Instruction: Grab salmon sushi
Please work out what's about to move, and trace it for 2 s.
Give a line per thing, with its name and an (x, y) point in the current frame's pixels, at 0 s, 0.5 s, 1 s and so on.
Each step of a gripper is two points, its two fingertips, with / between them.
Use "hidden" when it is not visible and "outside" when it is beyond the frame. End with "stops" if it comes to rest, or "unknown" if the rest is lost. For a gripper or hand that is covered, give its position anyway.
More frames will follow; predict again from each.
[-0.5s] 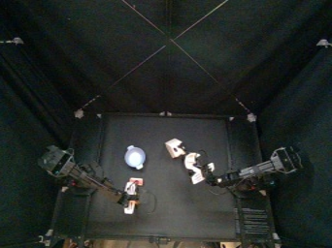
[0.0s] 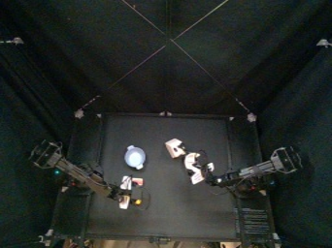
robot's left gripper: (140, 186)/(137, 199) (139, 173)/(138, 185) (137, 174)/(135, 186) stops

